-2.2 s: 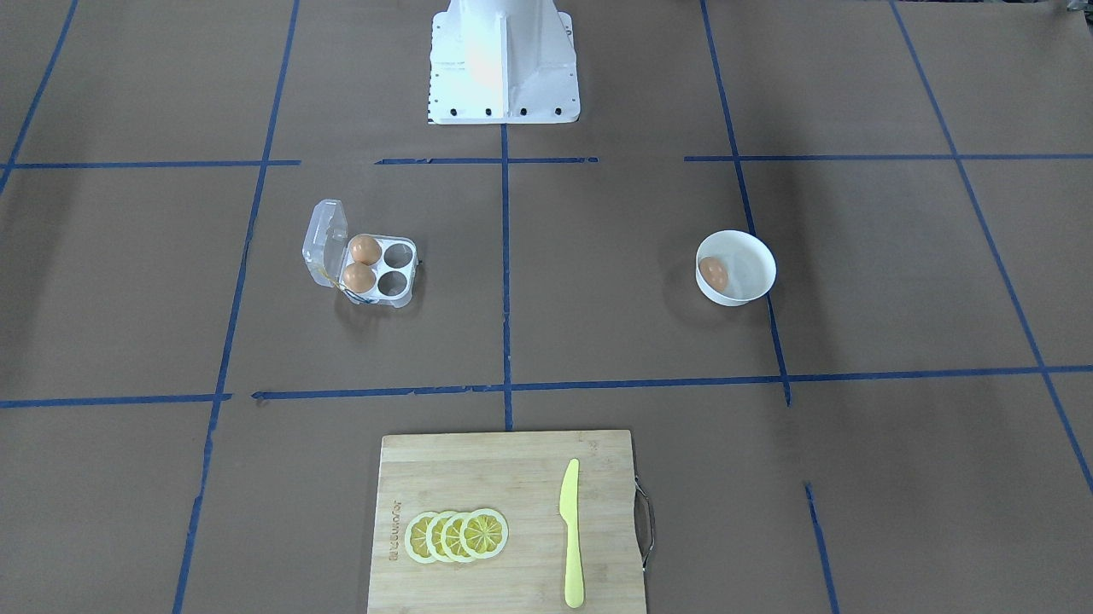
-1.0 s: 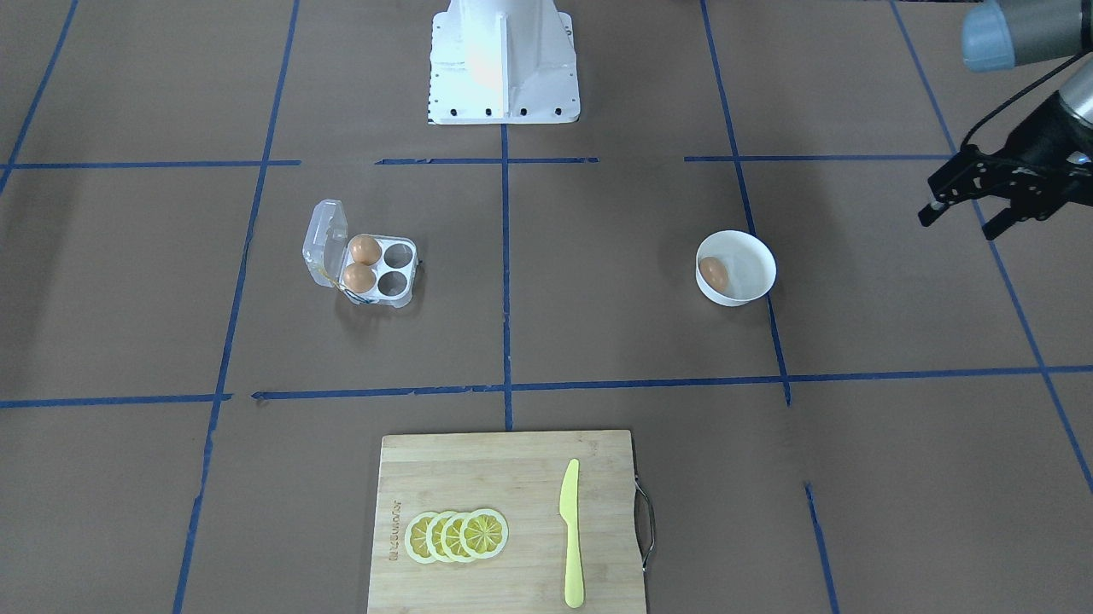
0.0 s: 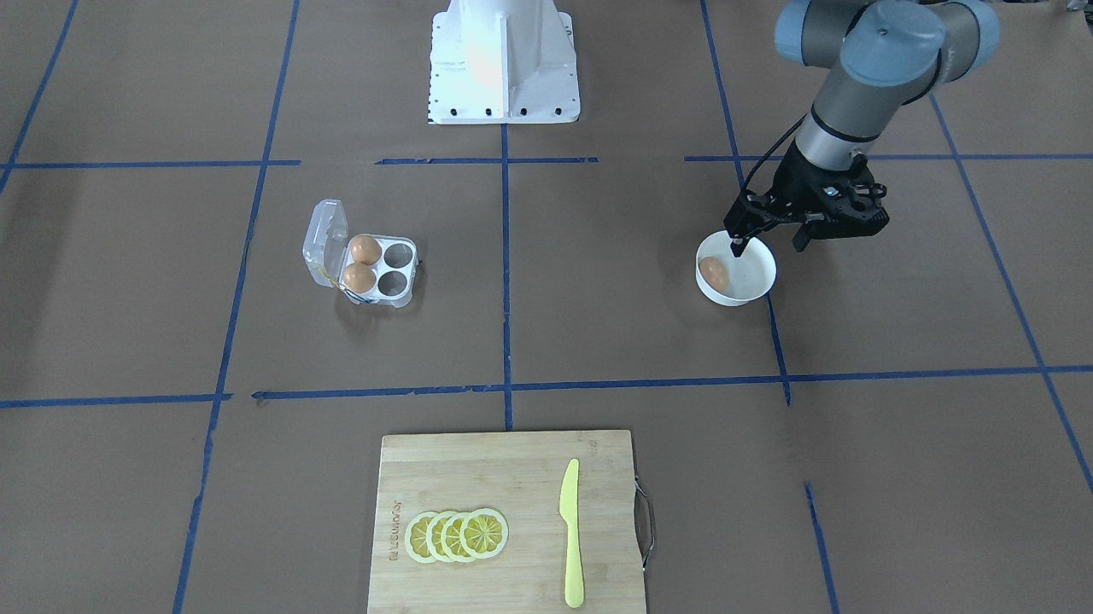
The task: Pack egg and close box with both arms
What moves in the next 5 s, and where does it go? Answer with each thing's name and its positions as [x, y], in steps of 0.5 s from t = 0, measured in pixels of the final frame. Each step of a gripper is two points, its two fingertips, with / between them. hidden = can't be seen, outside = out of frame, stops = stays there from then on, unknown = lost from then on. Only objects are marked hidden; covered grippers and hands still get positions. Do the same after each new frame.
brown egg: [714, 273] [714, 273] [714, 273] [717, 275] [720, 277] [723, 278] [726, 278] [728, 279] [730, 279] [747, 272] [747, 266]
robot's left gripper: [795, 249]/[738, 253] [767, 256]/[714, 263] [767, 262]/[716, 270] [759, 263]/[709, 271] [756, 267]/[707, 275] [752, 269]/[707, 276] [748, 271]/[707, 278] [745, 273]/[708, 279] [741, 276]/[710, 281] [742, 272]/[715, 276] [763, 267]/[733, 273]

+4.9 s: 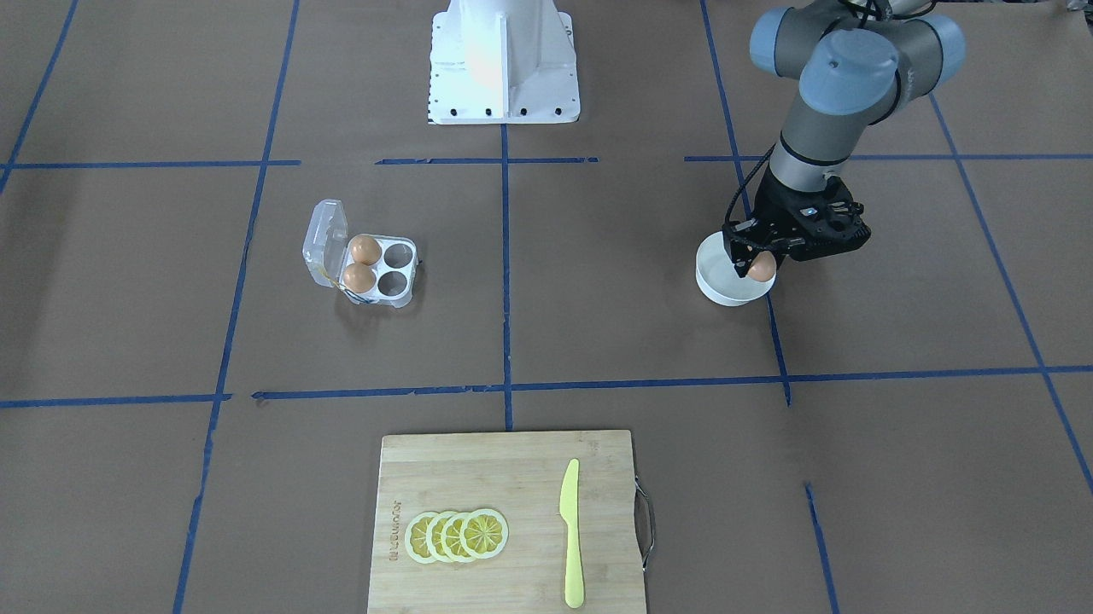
brown egg: [762, 266] [646, 263] [550, 259] [456, 255] [397, 254] [389, 257] [392, 254] stops
robot's left gripper: [769, 267]/[740, 274] [666, 267]/[636, 269] [518, 265]/[488, 258] [424, 258]/[396, 246] [409, 265]/[381, 252] [410, 262]/[363, 240] [430, 270]/[372, 246] [529, 269]/[468, 249] [669, 283]/[598, 268] [872, 316]/[790, 300] [975, 328]/[886, 310]
robot's right gripper: outside outside outside outside outside outside outside outside [135, 278]/[100, 281] [212, 243]/[212, 243] [319, 238]/[319, 238]

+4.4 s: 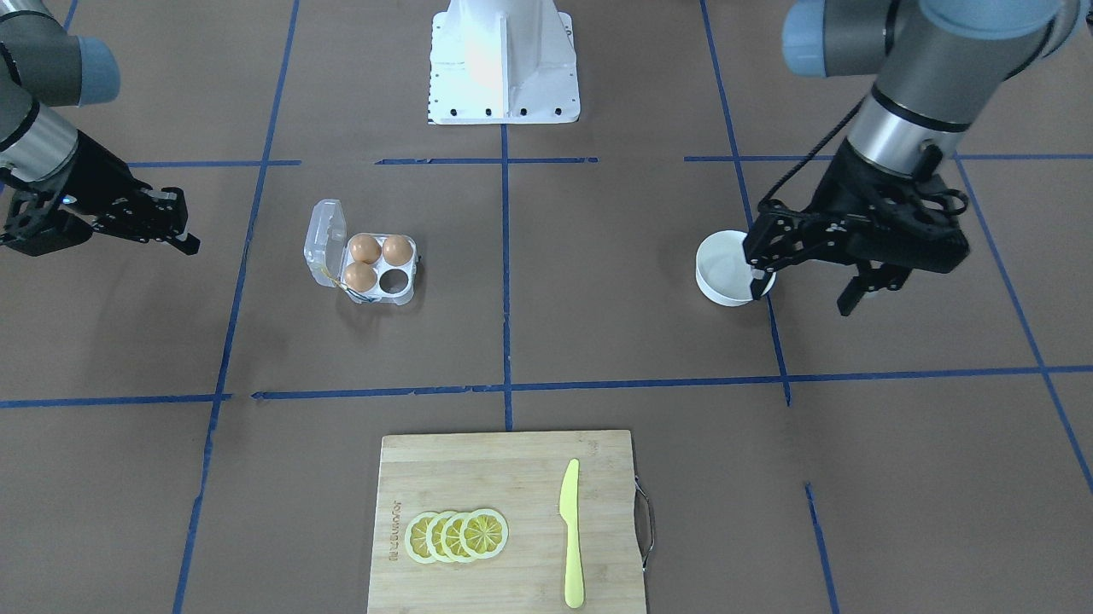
robot's left gripper: [834, 311]/[754, 296] [958, 326]/[871, 308] [1000, 330]/[911, 312] [1044, 331]/[956, 314] outside/[1039, 297] outside outside outside stops
robot's right gripper: [192, 247]/[191, 247] [292, 237]/[292, 237] [397, 237]/[397, 237] [430, 236]/[430, 236] [356, 276]/[313, 278] [166, 286]/[86, 298] outside outside outside stops

